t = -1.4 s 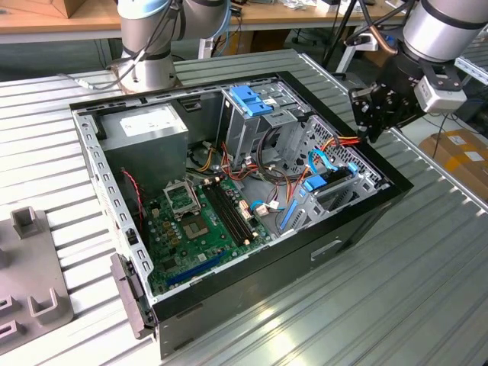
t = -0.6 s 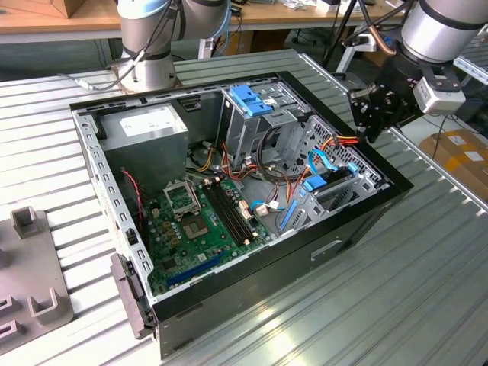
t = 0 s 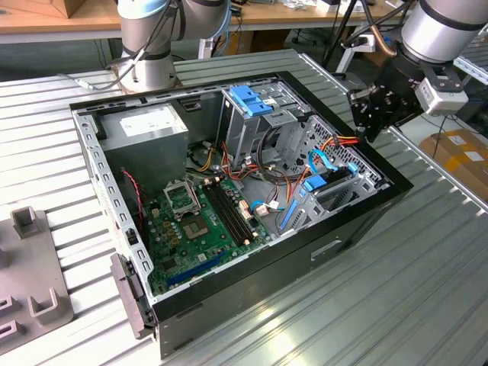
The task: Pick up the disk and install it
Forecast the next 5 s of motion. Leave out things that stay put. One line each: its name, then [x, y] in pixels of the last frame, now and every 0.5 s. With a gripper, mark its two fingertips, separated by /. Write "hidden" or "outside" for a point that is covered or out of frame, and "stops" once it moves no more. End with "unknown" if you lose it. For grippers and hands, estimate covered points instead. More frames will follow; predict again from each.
gripper: [359, 136]/[369, 135] [360, 135]/[369, 135] [360, 135]/[369, 135] [363, 135]/[366, 135] [363, 135]/[366, 135] [364, 133]/[367, 133] [365, 131]/[369, 131] [364, 131]/[368, 131] [356, 134]/[360, 134] stops

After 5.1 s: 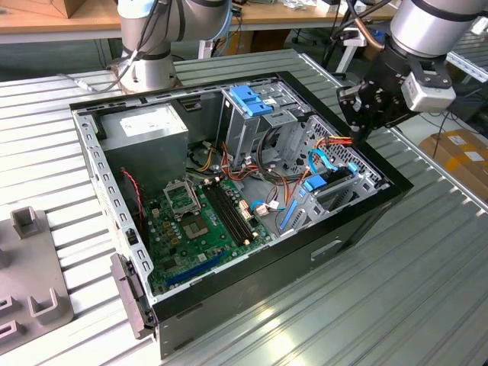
black SATA power connector with coloured wires: [356, 143] [357, 143] [358, 144] [358, 145] [357, 146] [356, 148] [356, 150] [354, 150] stops
gripper: [355, 137]/[359, 137] [357, 138]/[361, 138] [359, 140]/[363, 140] [359, 140]/[363, 141] [357, 141]/[361, 142] [357, 143]/[361, 144] [357, 145]/[361, 146] [355, 146]/[359, 148] stops

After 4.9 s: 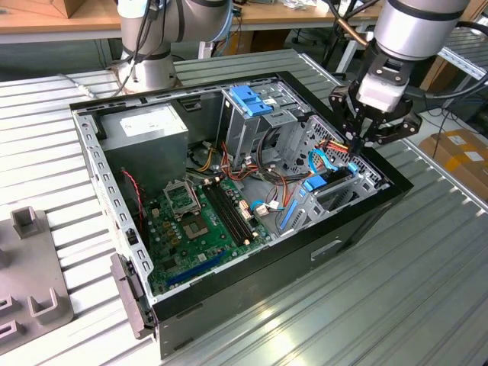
black SATA power connector with coloured wires: [352, 153] [350, 153] [349, 154] [348, 155] [346, 155] [345, 157] [341, 155] [340, 155] [341, 157] stops
gripper: [353, 148]/[357, 150] [354, 149]/[357, 151] [354, 151]/[357, 152] [351, 152]/[355, 154] [349, 151]/[352, 153] [346, 152]/[350, 154] [343, 148]/[346, 151] [343, 149]/[346, 152] [344, 152]/[347, 155] stops

